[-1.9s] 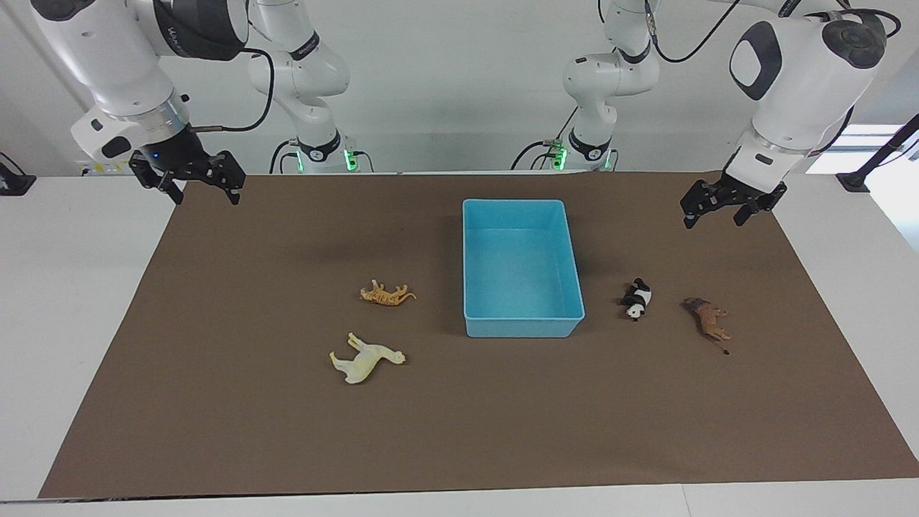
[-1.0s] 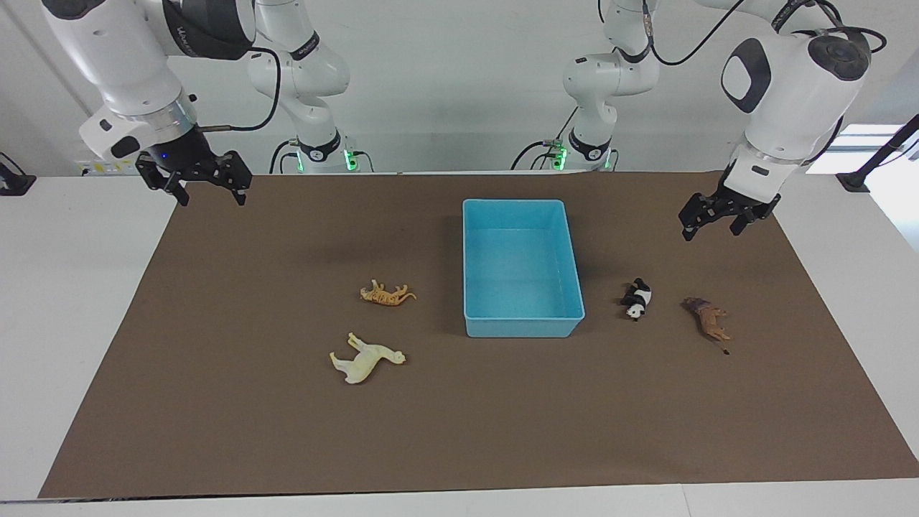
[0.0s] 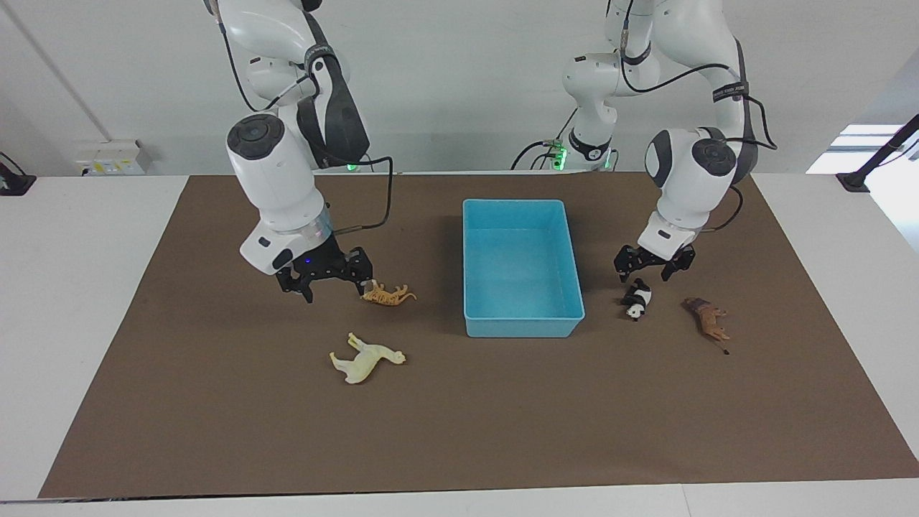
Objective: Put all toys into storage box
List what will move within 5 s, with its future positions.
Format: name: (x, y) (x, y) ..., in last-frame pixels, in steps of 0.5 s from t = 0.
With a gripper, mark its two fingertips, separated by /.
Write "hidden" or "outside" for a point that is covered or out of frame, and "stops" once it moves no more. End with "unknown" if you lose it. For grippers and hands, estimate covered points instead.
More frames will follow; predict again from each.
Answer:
orange toy tiger: (386, 296) (386, 296) (386, 296) (386, 296) (386, 296) (387, 296) (388, 296) (392, 291) (298, 280) (236, 274) (257, 278)
toy panda: (638, 299) (638, 299) (638, 299) (643, 295) (639, 279) (589, 263) (548, 256) (521, 279) stops
robot's left gripper: (624, 281)/(662, 280) (629, 288)/(667, 293) (617, 297)/(652, 303) (629, 297)/(650, 299) (631, 267)/(653, 268) (539, 257)/(560, 255) (533, 252)/(555, 250) (516, 246)/(553, 241) (577, 257)/(611, 245) (683, 269)/(720, 261) (715, 307)/(752, 299)
robot's right gripper: (313, 304)/(360, 297) (353, 308)/(397, 307) (382, 287)/(407, 312) (382, 284)/(388, 317) (385, 275)/(389, 307) (380, 276)/(382, 307) (379, 280)/(382, 305) (382, 283)/(386, 301) (288, 277)/(300, 293) (217, 278)/(238, 284) (238, 282)/(260, 289)

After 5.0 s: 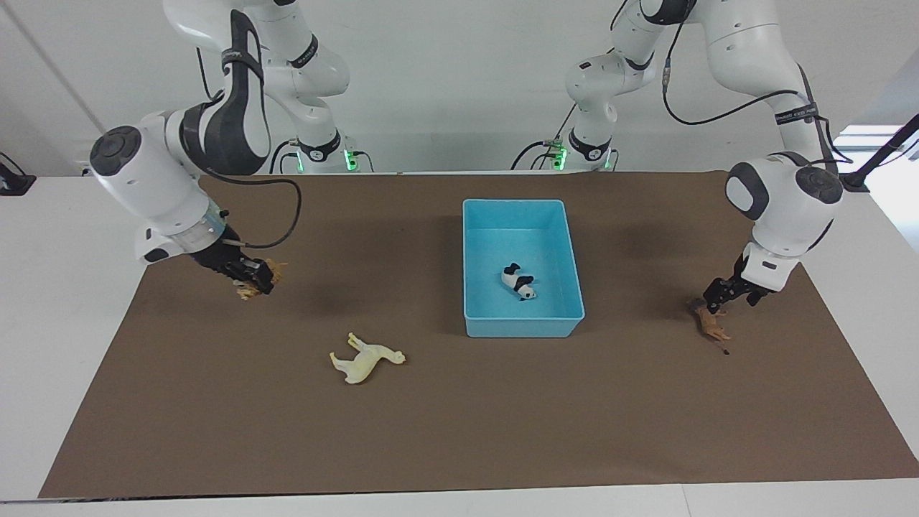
orange toy tiger: (258, 279) (390, 284) (535, 279) (547, 300) stops
brown toy lion: (708, 319) (708, 319) (708, 319) (708, 319) (710, 318) (698, 306) (596, 284) (551, 283) (528, 302) stops
cream toy llama: (365, 359) (365, 359) (365, 359) (365, 359) (365, 359) (365, 359) (365, 359) (365, 359) (365, 359) (364, 355) (387, 326)
robot's left gripper: (715, 308)/(752, 300) (713, 321)/(748, 313) (702, 318)/(736, 311) (697, 318)/(728, 311) (700, 318)/(724, 312) (697, 304)/(722, 295) (588, 282)/(612, 269) (522, 279)/(545, 267) (518, 281)/(549, 263) (599, 257)/(631, 238) (679, 220)/(717, 208)
robot's right gripper: (242, 282)/(264, 290) (393, 287)/(413, 298) (524, 276)/(545, 288) (453, 281)/(488, 299) (347, 313)/(375, 337) (344, 331)/(363, 359) (340, 338)/(359, 364) (341, 347)/(361, 373) (344, 353)/(365, 376) (358, 356)/(371, 365) (433, 302)/(446, 312)

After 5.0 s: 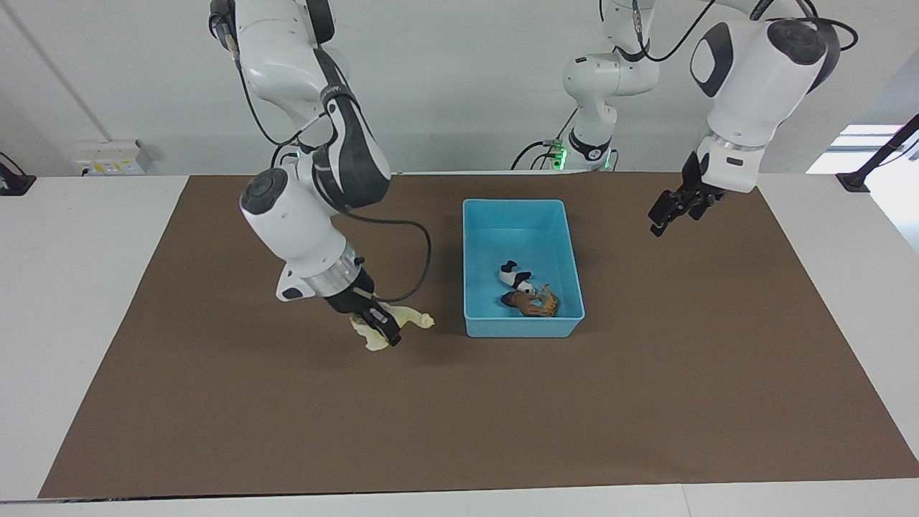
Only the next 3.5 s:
brown toy lion: (527, 303) (523, 304) (510, 307) stops
cream toy llama: (388, 325) (550, 295) (552, 279) stops
robot's left gripper: (680, 219)/(718, 208) (690, 211)/(732, 204) (686, 208)/(730, 204) (679, 207)/(723, 205) (684, 211)/(728, 209) (681, 209)/(726, 207) (688, 208)/(734, 205) (692, 205)/(738, 202)
robot's right gripper: (442, 299)/(455, 309) (545, 259)/(566, 269) (501, 265)/(532, 283) (370, 270)/(414, 280) (217, 228)/(269, 227) (179, 211)/(229, 211) (172, 213)/(222, 215) (172, 214)/(224, 214)

